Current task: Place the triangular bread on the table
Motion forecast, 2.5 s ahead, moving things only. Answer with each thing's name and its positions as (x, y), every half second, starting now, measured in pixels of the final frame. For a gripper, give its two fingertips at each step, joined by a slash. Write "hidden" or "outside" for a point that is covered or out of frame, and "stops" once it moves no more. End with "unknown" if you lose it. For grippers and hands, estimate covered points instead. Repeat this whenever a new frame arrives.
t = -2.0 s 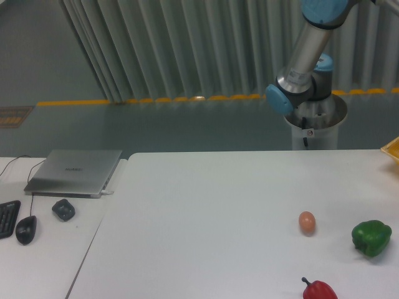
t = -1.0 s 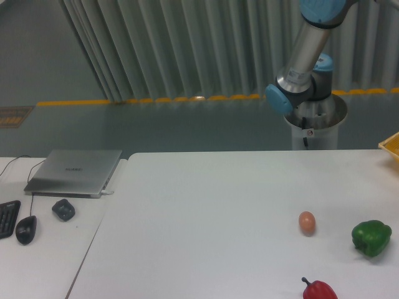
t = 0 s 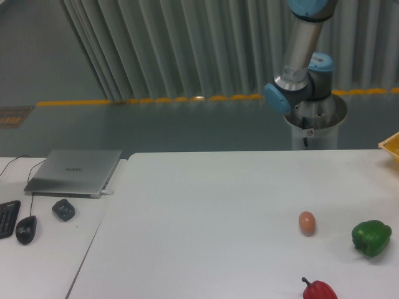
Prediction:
triangular bread: hidden (398, 190) (382, 196) (371, 201) (371, 206) (372, 209)
gripper: outside outside (382, 193)/(376, 189) (398, 200)/(367, 179) outside/(377, 181) outside/(397, 190)

